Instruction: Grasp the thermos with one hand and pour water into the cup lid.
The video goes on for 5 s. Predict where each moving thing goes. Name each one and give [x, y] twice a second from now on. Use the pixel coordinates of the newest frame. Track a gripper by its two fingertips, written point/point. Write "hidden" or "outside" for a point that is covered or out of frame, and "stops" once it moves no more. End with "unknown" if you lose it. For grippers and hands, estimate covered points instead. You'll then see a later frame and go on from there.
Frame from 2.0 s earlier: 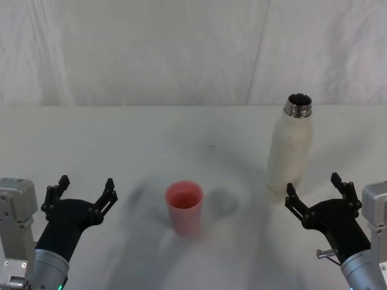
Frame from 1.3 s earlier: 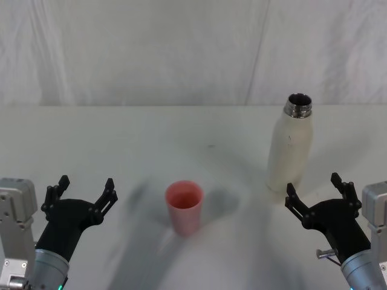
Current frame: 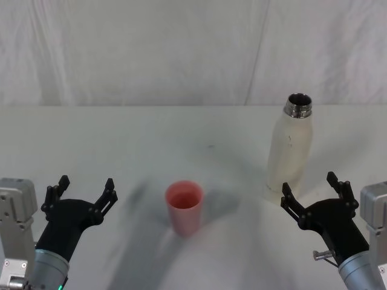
robot's right gripper: [285, 184]/[328, 175] [286, 182]/[328, 173] [286, 178]/[329, 169] [285, 179]/[326, 169] [283, 176]/[323, 168] [281, 173]/[320, 165] [279, 168]/[316, 160] [277, 167]/[314, 159] [273, 164]/[309, 156] [274, 163]/[309, 156] [273, 161]/[308, 154]

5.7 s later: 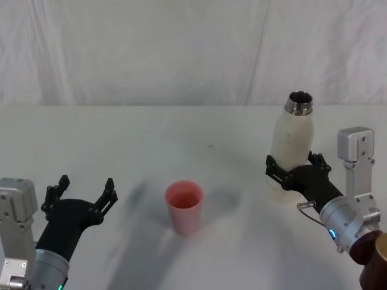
white thermos bottle: [290, 150] [290, 150] [291, 150] [291, 150] [298, 149] [307, 148] [304, 150] [290, 151] [268, 152] [260, 153] [257, 154]
robot's right gripper: [268, 157]/[302, 151] [269, 157]/[302, 151] [269, 157]/[302, 151] [269, 157]/[302, 151] [269, 157]/[303, 150] [284, 158]/[319, 149] [289, 164]/[325, 148] [274, 167]/[307, 143] [253, 170]/[282, 142] [247, 169]/[275, 140] [247, 169]/[273, 139]

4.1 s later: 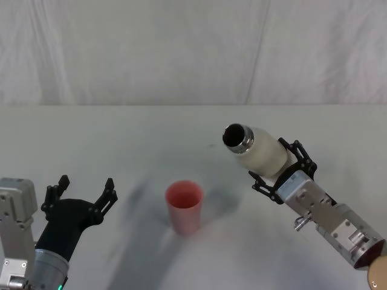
white thermos bottle: [264, 152] [259, 153] [257, 155] [255, 157] [254, 157] [253, 156] [246, 154] [242, 151] [240, 148] [239, 145] [241, 144]
robot's right gripper: [251, 170]/[279, 141] [247, 169]/[275, 140] [247, 169]/[272, 139] [245, 170]/[268, 139] [250, 168]/[270, 137] [246, 168]/[263, 137] [241, 165]/[256, 135] [236, 162]/[250, 132] [235, 159]/[248, 129] [236, 156]/[248, 126] [238, 153]/[249, 124]

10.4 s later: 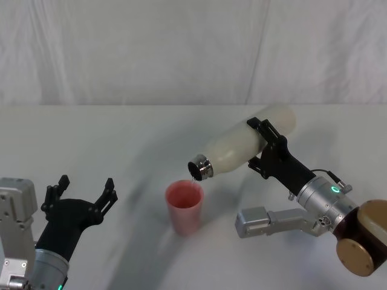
white thermos bottle: [242, 141] [242, 141] [242, 141] [246, 140] [251, 138] [256, 136] [268, 133] [282, 131] [299, 130] [302, 139] [306, 147]
robot's right gripper: [240, 150]/[248, 122] [239, 150]/[247, 122] [239, 151]/[248, 123] [240, 152]/[250, 123] [243, 150]/[258, 120] [247, 152]/[270, 121] [253, 150]/[283, 122] [267, 144]/[301, 121] [278, 146]/[313, 129] [284, 151]/[319, 137] [283, 159]/[317, 148]

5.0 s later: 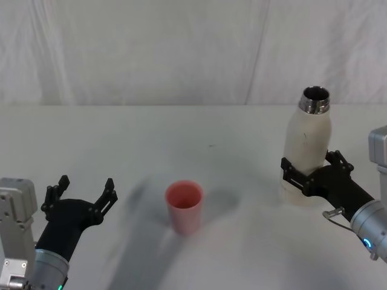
white thermos bottle: [306, 148] [299, 153] [294, 150] [291, 152] [288, 153] [285, 153] [283, 154] stops
robot's right gripper: [283, 159]/[317, 149] [277, 163]/[309, 153] [272, 159]/[304, 151] [269, 161]/[301, 153] [267, 162]/[299, 154] [264, 162]/[295, 154] [262, 163]/[293, 155] stops

